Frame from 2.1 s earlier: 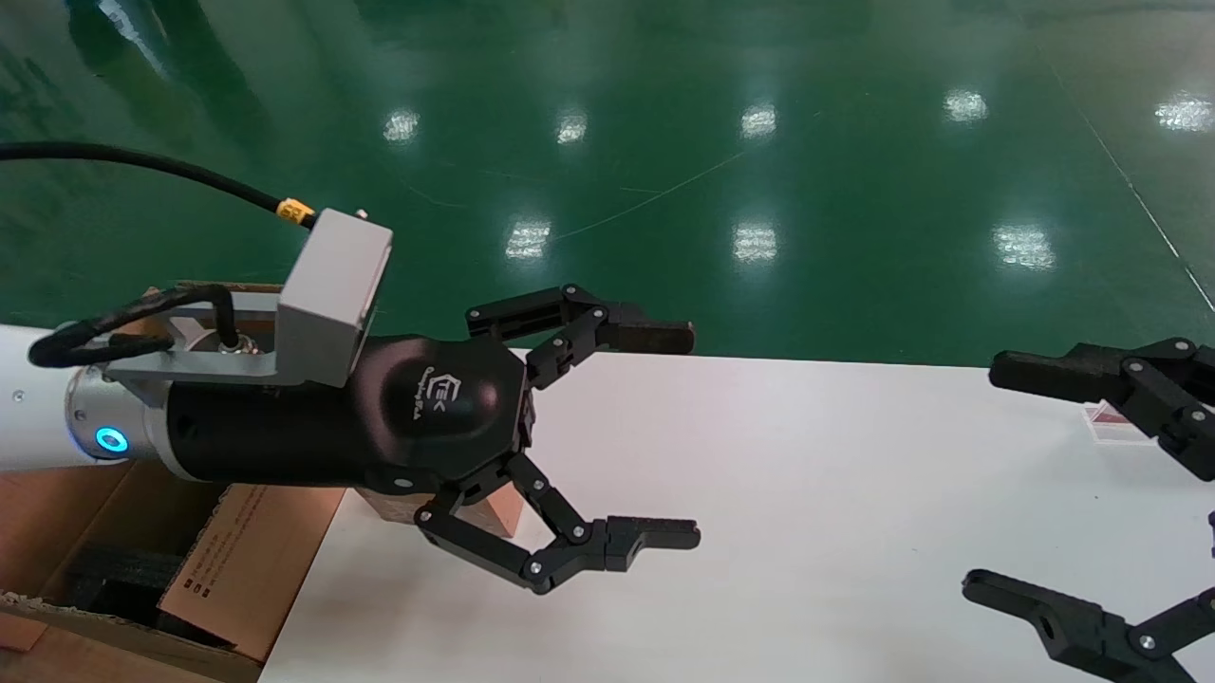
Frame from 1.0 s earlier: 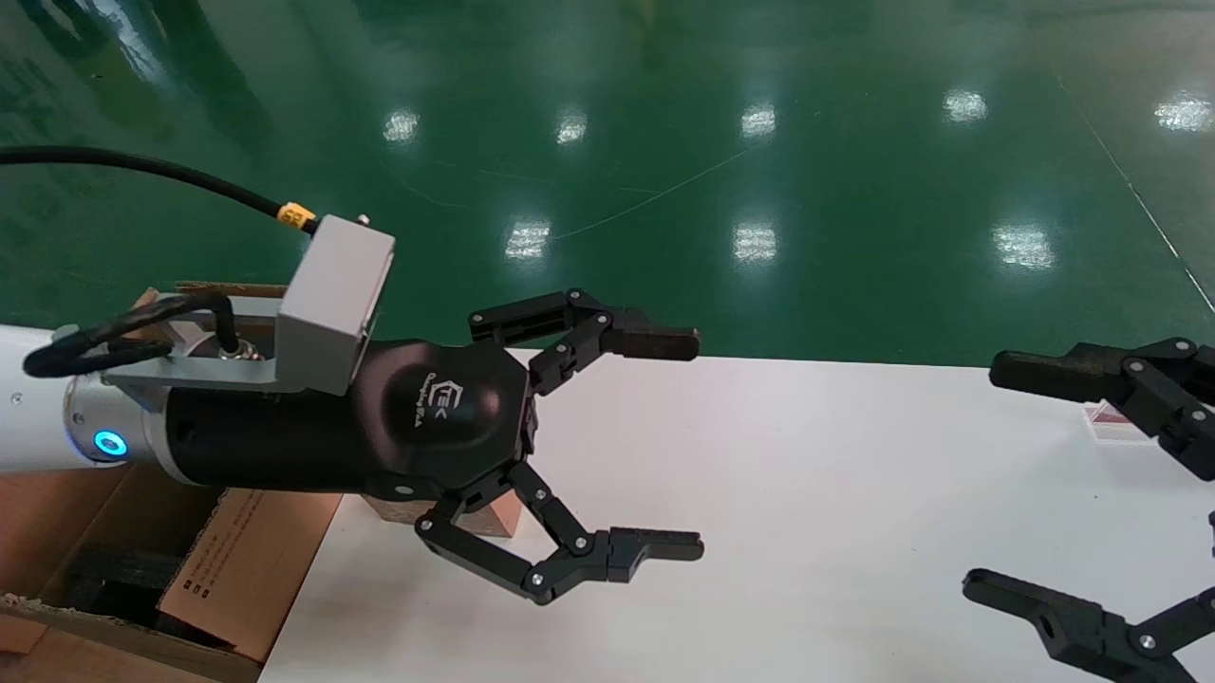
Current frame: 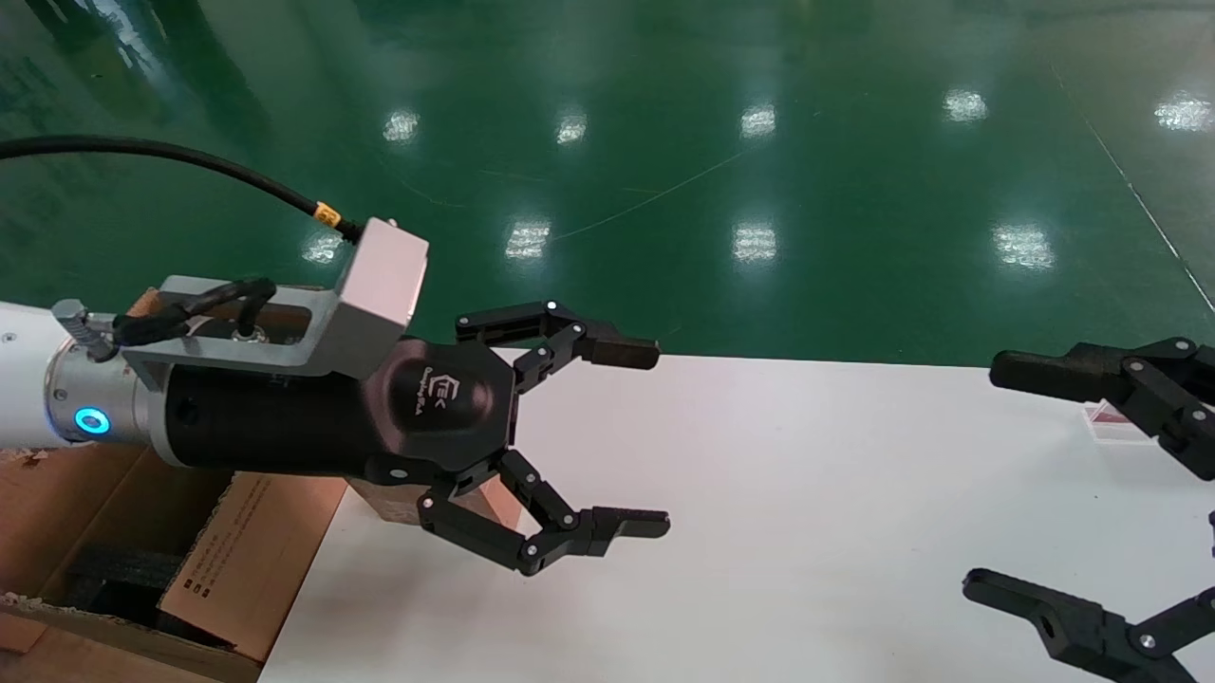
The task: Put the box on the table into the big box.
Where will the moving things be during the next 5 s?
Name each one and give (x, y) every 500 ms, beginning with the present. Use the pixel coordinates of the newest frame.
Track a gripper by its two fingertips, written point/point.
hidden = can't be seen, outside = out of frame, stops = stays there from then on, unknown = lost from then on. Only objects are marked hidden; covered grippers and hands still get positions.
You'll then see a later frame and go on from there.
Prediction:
left gripper: (655, 355)/(666, 524) (663, 353)/(672, 526) (672, 350)/(681, 532) (682, 346)/(689, 536) (690, 342)/(696, 539) (693, 340)/(699, 539) (680, 366)/(686, 549) (641, 395)/(650, 549) (529, 370)/(537, 486) (418, 365)/(410, 471) (383, 369)/(392, 465)

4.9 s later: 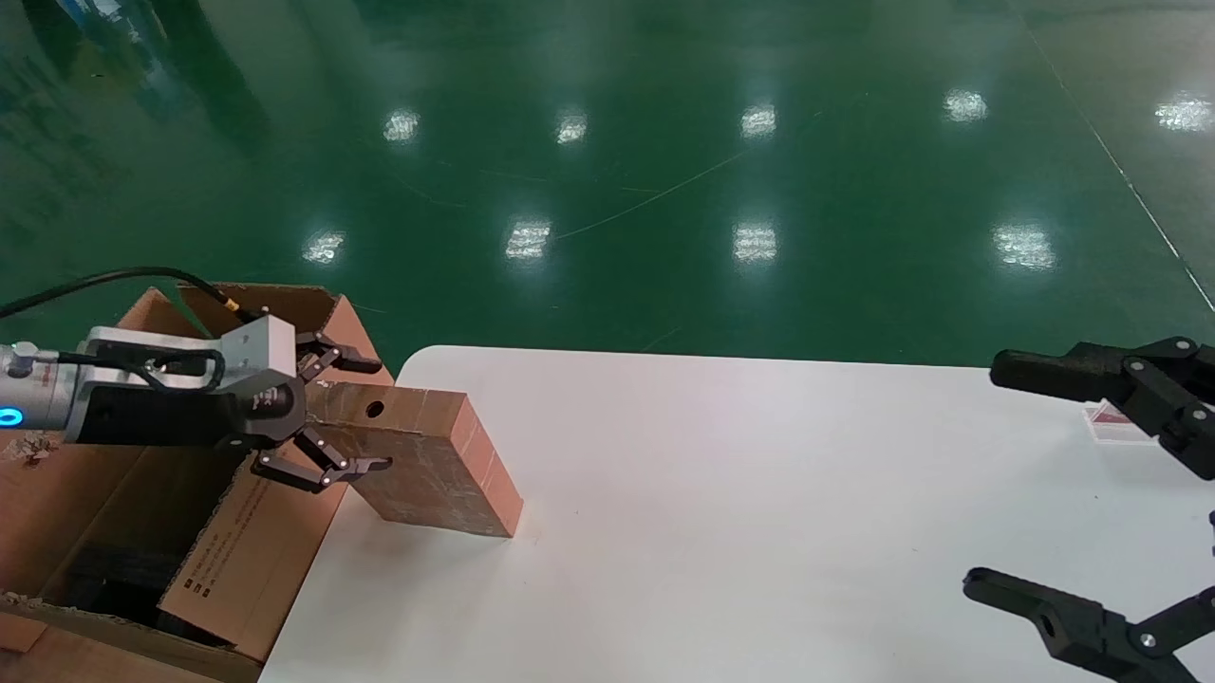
small brown cardboard box: (423, 459) (423, 459) (423, 458) (421, 448) (404, 411) (289, 381) (174, 351) (83, 334) (92, 370) (100, 407) (106, 438)
left gripper: (380, 366)/(389, 463) (395, 377)/(402, 471) (397, 384)/(404, 467) (398, 382)/(413, 439) (379, 349)/(398, 396) (255, 313)/(273, 356) (130, 276)/(148, 316) (31, 255)/(50, 292) (36, 297)/(64, 331) (42, 340)/(78, 369) (46, 376)/(90, 402)
right gripper: (993, 370)/(966, 584) (993, 370)/(966, 584) (989, 372)/(963, 577) (969, 387)/(946, 543) (947, 414)/(934, 498) (945, 427)/(936, 485) (943, 440)/(938, 472) (942, 447)/(939, 464) (944, 434)/(937, 478) (946, 422)/(936, 492) (952, 407)/(937, 512)

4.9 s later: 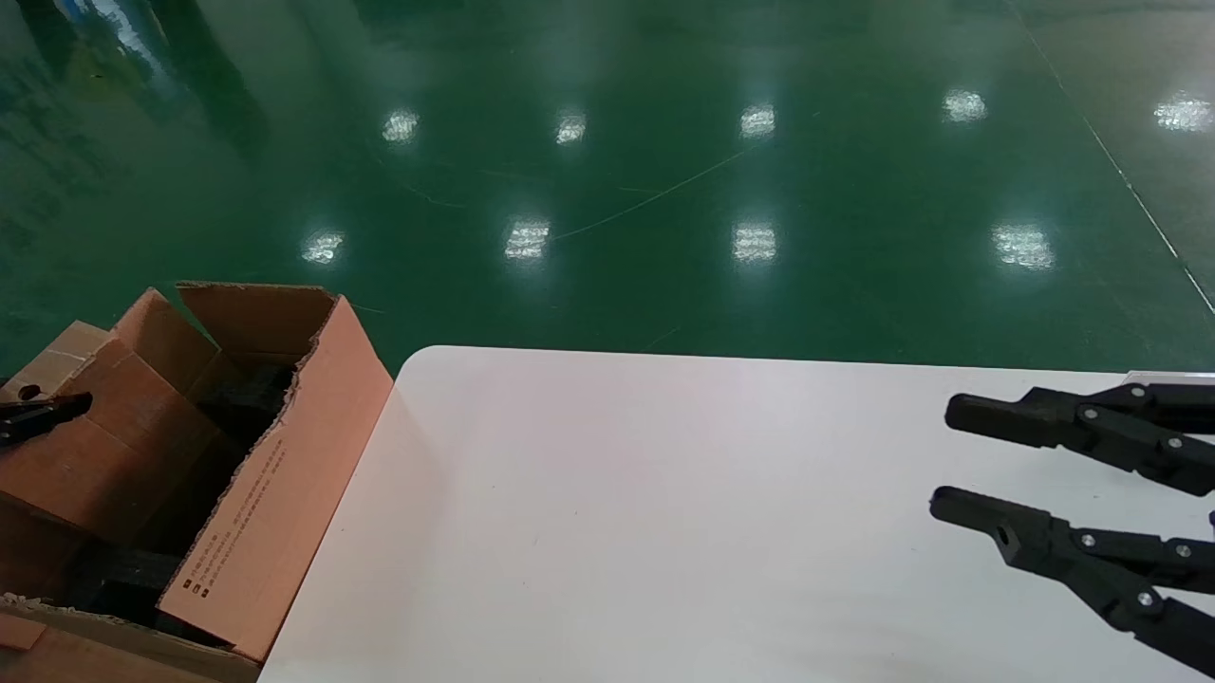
small brown cardboard box: (106, 436) (105, 445) (113, 452) (121, 454) (118, 457) (122, 472) (125, 482) (126, 475) (143, 475) (201, 495) (201, 495)
left gripper: (46, 374)/(89, 400) (49, 383)/(94, 411) (61, 393)/(106, 421) (73, 395)/(117, 424) (72, 397)/(114, 426) (79, 414)/(120, 443) (85, 426)/(125, 456) (79, 422)/(122, 453) (53, 424)/(115, 454) (73, 398)/(162, 421) (199, 306)/(278, 343)
right gripper: (947, 412)/(934, 503) (972, 387)/(951, 548) (989, 371)/(963, 579) stops

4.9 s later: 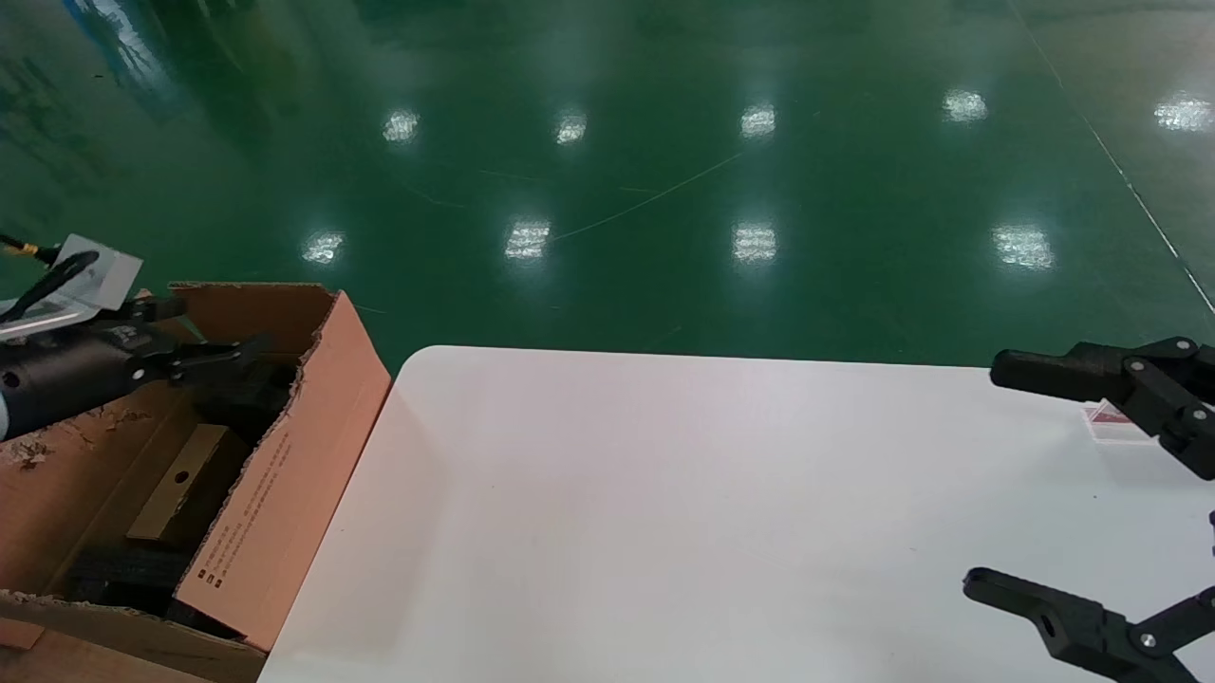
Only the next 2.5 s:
left gripper: (184, 305)/(264, 343) (260, 309)/(333, 342) (385, 300)/(445, 348) (508, 293)/(557, 370) (609, 318)/(635, 461) (706, 351)/(704, 567)

